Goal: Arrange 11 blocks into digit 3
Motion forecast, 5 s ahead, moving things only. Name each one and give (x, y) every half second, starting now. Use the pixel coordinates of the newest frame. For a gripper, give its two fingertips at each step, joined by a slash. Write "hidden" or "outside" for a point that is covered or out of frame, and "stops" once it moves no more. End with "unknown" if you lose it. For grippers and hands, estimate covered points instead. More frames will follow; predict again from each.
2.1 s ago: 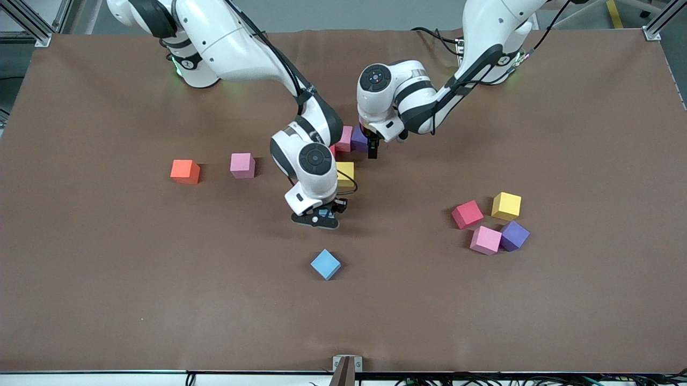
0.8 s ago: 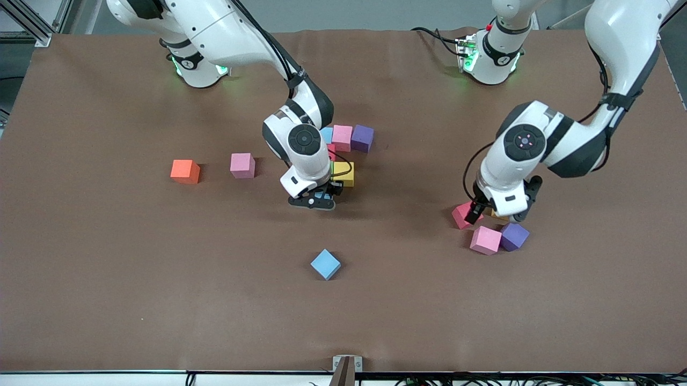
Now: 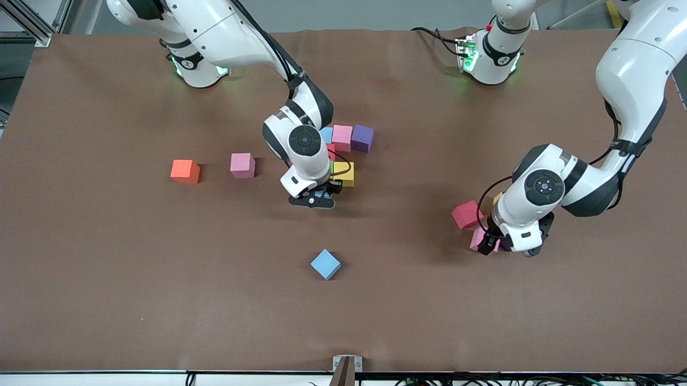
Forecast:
pink block: (485, 240) (485, 240) (485, 240) (473, 235) (440, 222) (407, 209) (383, 193) (375, 182) (368, 175) stops
robot's left gripper: (483, 244)/(495, 218) (483, 247)/(494, 222) (483, 247)/(492, 223) (483, 246)/(487, 231) (450, 239)/(452, 223) (405, 216)/(406, 201) (381, 196)/(382, 181) (373, 181)/(374, 166) (368, 177)/(370, 163) (366, 179)/(368, 165) (363, 178)/(364, 164)
robot's right gripper: (313, 193)/(329, 194) (314, 193)/(330, 194) (315, 193)/(330, 194) (315, 193)/(330, 194) (315, 193)/(331, 194) (307, 194)/(335, 197) (292, 202)/(320, 207) (237, 206)/(264, 218) (253, 210)/(279, 226) (273, 230)/(296, 249) (273, 236)/(296, 256)

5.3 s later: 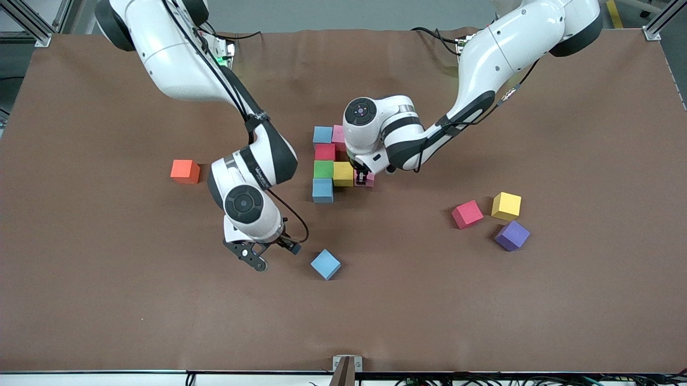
pink block: hidden hidden (243, 165) (243, 165) (244, 165) (244, 165) (244, 165) (244, 165) (244, 168) (256, 190) (294, 220)
robot's left gripper: (364, 178)/(365, 164) (363, 179)/(364, 165) (362, 186)/(364, 161) (372, 182)/(374, 155) (412, 201)/(425, 174) (461, 215)/(481, 193) (474, 218)/(498, 202) (465, 217)/(489, 203) stops
robot's right gripper: (267, 229)/(291, 247) (241, 202)/(269, 211) (230, 174)/(258, 176) (230, 167)/(257, 168) (229, 165)/(256, 165) (227, 162)/(254, 162) (228, 166)/(255, 166) (229, 167)/(254, 167) (235, 170)/(251, 170) (246, 187)/(263, 187) (286, 219)/(304, 217)

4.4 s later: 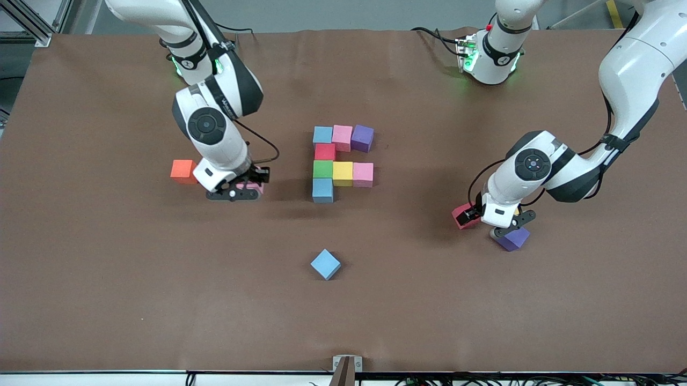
pink block: (251, 187) (292, 219) (314, 224) (324, 219) stops
red block: (467, 214) (465, 213) (465, 213) (464, 214) (463, 214) (463, 214) (463, 214) (448, 218) (430, 220) (412, 219) (398, 219)
robot's left gripper: (464, 219)/(488, 206) (465, 220)/(489, 207) (467, 223)/(490, 209) (454, 219)/(477, 205) (455, 217)/(477, 202) (455, 218)/(478, 203) (458, 215)/(472, 206) (448, 222)/(459, 208) (426, 227)/(429, 209) (403, 224)/(402, 206) (399, 224)/(397, 207)
robot's right gripper: (241, 184)/(258, 183) (283, 216)/(301, 215) (305, 221)/(321, 219) (315, 217)/(331, 215) stops

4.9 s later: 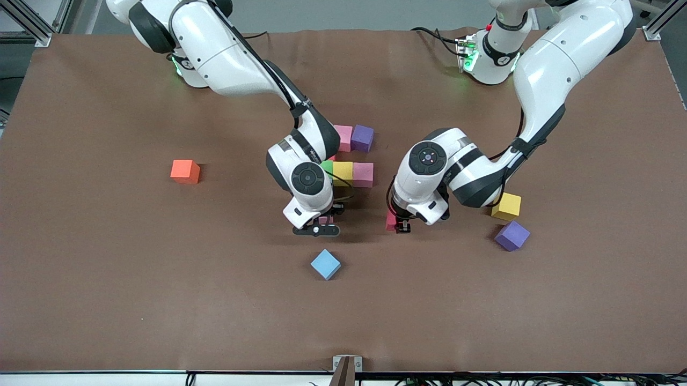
red block: (398, 219) (397, 218) (396, 218) (396, 218) (396, 218) (395, 218) (395, 218) (395, 218) (395, 218) (392, 219) (377, 218)
robot's left gripper: (399, 225)/(398, 207) (397, 223)/(396, 205) (397, 224)/(396, 206) (397, 224)/(396, 206) (397, 225)/(396, 207) (396, 225)/(395, 207) (396, 225)/(395, 207) (396, 225)/(395, 207) (396, 225)/(395, 207) (394, 225)/(392, 208) (379, 223)/(377, 206)
robot's right gripper: (314, 213)/(330, 213) (314, 213)/(330, 213) (314, 213)/(330, 213) (314, 213)/(330, 213) (313, 212)/(329, 212) (313, 212)/(329, 212) (313, 211)/(329, 212) (313, 211)/(329, 212) (306, 211)/(333, 212) (307, 212)/(336, 213) (281, 211)/(313, 211)

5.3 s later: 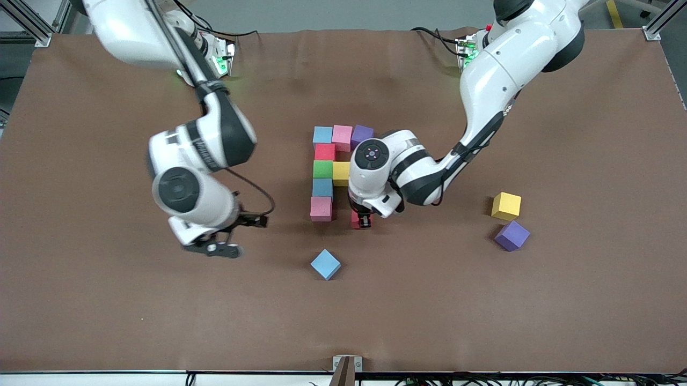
red block: (363, 216) (346, 210) stops
robot's left gripper: (364, 221)/(362, 205) (347, 216)/(345, 200) (344, 214)/(342, 199) (343, 214)/(342, 198) (343, 221)/(341, 194) (346, 224)/(344, 197) (341, 236)/(349, 209) (380, 257)/(383, 228) (434, 249)/(439, 218) (483, 231)/(497, 205) (509, 234)/(524, 209)
robot's right gripper: (227, 218)/(260, 223) (146, 223)/(182, 224) (73, 209)/(112, 207) (45, 190)/(87, 189) (34, 188)/(78, 187) (42, 181)/(85, 180) (34, 167)/(79, 165) (27, 155)/(72, 154) (24, 138)/(69, 137) (29, 135)/(74, 133) (14, 125)/(61, 124)

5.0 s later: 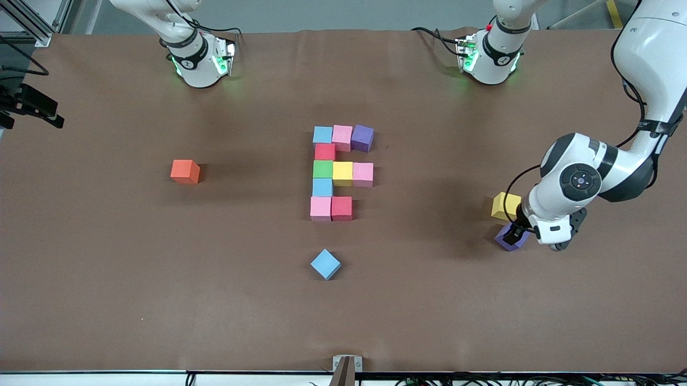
purple block: (512, 236) (512, 236) (512, 236) (512, 238) (501, 238) (457, 231) (413, 223) (381, 213) (369, 211) (365, 211) (363, 211)
robot's left gripper: (509, 234)/(524, 209) (508, 241)/(523, 218) (511, 243)/(526, 220) (510, 242)/(522, 224) (508, 247)/(516, 233) (471, 244)/(473, 227) (417, 228)/(416, 211) (382, 218)/(381, 201) (372, 215)/(371, 199) (368, 216)/(368, 200) (366, 216)/(365, 201)
robot's right gripper: (14, 125)/(61, 124) (11, 116)/(58, 116) (14, 116)/(61, 115) (17, 115)/(63, 113) stops

